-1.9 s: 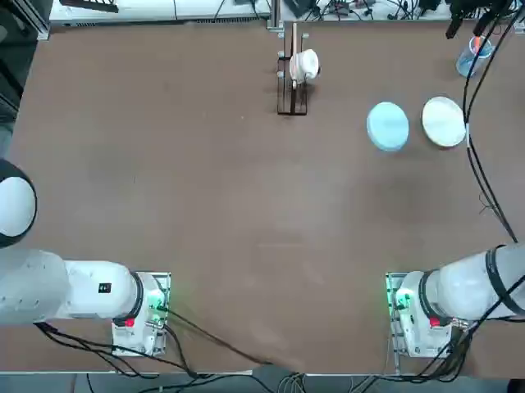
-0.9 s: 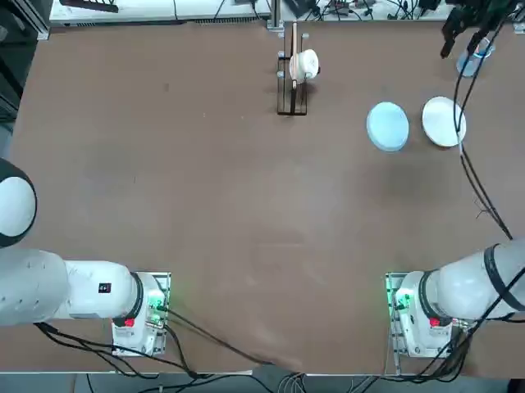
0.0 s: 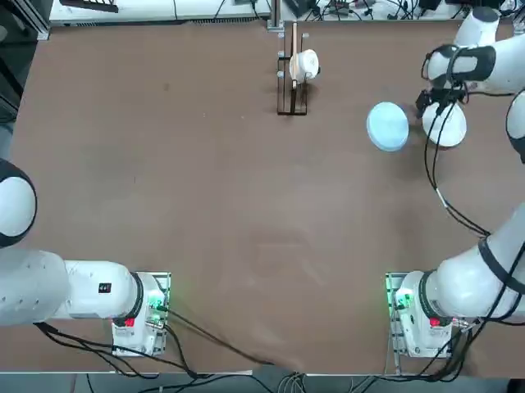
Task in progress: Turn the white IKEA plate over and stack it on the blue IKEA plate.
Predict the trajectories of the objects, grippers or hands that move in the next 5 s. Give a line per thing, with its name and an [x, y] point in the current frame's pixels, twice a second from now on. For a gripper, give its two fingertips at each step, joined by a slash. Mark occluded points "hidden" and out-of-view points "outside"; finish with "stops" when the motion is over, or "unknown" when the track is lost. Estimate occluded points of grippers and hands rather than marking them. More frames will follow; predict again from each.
white plate: [444, 121] [444, 121] [446, 122] [447, 124] [445, 113] [434, 95] [418, 89] [401, 87] [383, 86] [377, 101] [381, 122]
right gripper: [418, 116]/[438, 114] [416, 130]/[434, 127] [421, 134]/[429, 131] [424, 131]/[429, 129] [426, 114]/[431, 111] [419, 87]/[424, 84] [412, 79]/[417, 77] [408, 78]/[412, 79] [403, 76]/[406, 80] [400, 93]/[403, 97] [402, 113]/[404, 117]

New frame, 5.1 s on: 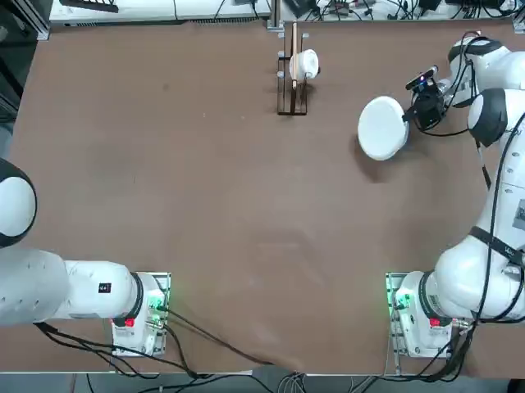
white plate: [382, 128] [381, 129] [382, 129] [385, 129] [388, 127] stops
right gripper: [403, 118]/[405, 122] [401, 120]/[403, 124] [401, 122]/[403, 126] [406, 121]/[408, 124] [409, 115]/[411, 119] [412, 108]/[415, 113] [415, 107]/[418, 112] [419, 99]/[423, 105] [428, 79]/[434, 86] [436, 60]/[441, 64] [444, 40]/[448, 42]

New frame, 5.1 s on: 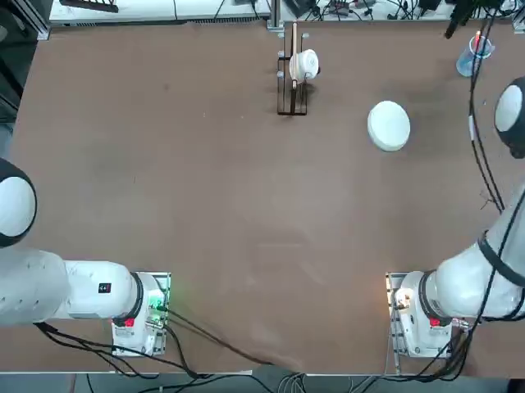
right gripper: [446, 35]/[450, 36] [424, 73]/[435, 70] [401, 111]/[419, 104] [391, 128]/[410, 121] [386, 134]/[404, 128] [384, 130]/[402, 124] outside outside outside outside outside

